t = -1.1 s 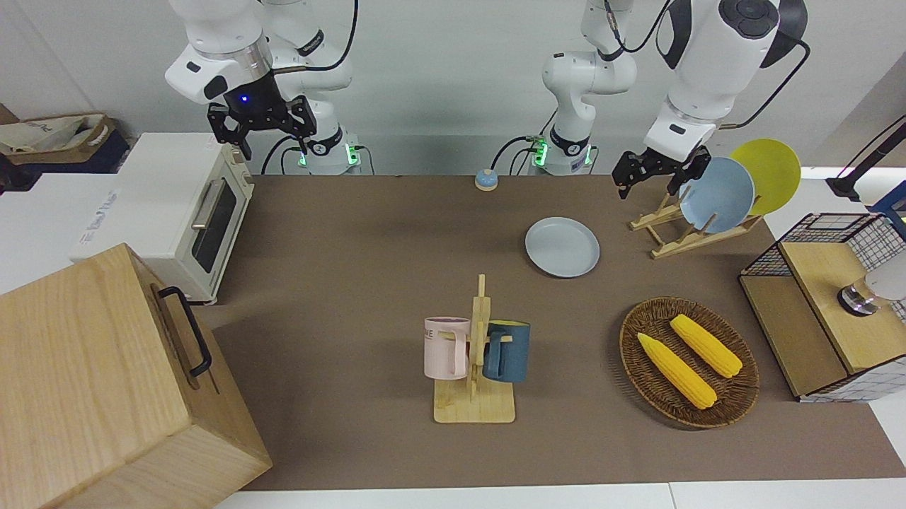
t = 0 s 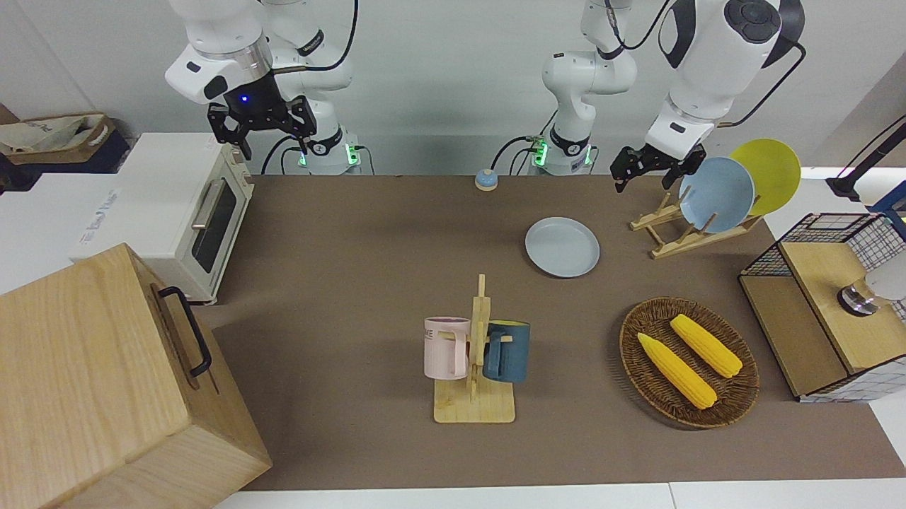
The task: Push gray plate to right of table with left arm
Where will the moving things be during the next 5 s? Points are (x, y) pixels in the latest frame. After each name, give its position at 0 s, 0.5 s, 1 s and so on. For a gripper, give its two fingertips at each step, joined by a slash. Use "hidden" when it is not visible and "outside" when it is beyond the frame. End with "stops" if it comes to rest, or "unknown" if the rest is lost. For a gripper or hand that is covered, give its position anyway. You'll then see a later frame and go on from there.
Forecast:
gray plate: (562, 246) (562, 246) (562, 246) (562, 246) (562, 246) (562, 246) (559, 248) (556, 249) (556, 249) (553, 251) (519, 258)
right gripper: (619, 192)/(665, 188) (605, 201)/(648, 196) (591, 209)/(630, 204) (580, 221)/(616, 216) (573, 240)/(607, 235) (577, 248)/(600, 243) (582, 250)/(592, 248) (585, 250)/(589, 249) (585, 250)/(589, 249) (581, 250)/(585, 249) (544, 250)/(548, 250)

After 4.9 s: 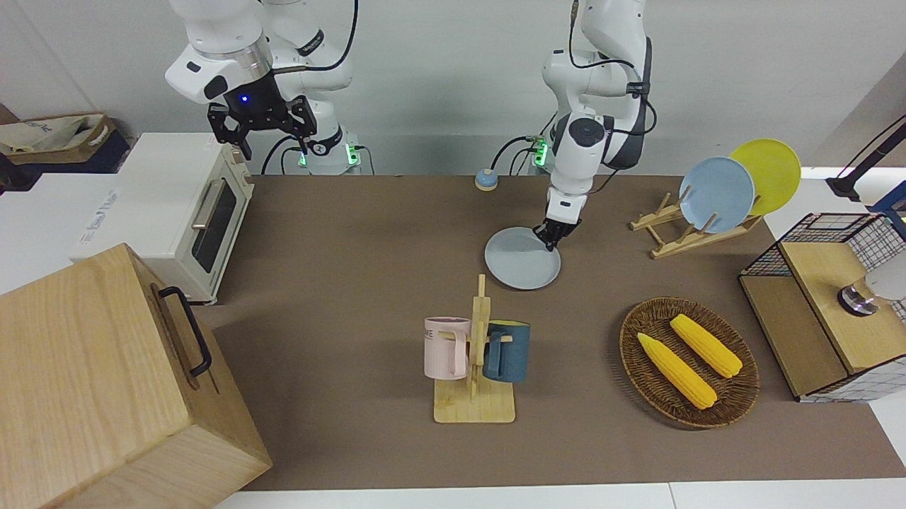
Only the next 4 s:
gray plate: (522, 257) (494, 260) (423, 264) stops
right gripper: (548, 250)/(552, 250) (520, 250)/(524, 252) (447, 249)/(450, 250) (438, 254)/(453, 246) (461, 244)/(484, 234) (486, 232)/(518, 221) (516, 219)/(555, 207) (576, 199)/(618, 192) (627, 181)/(672, 178)

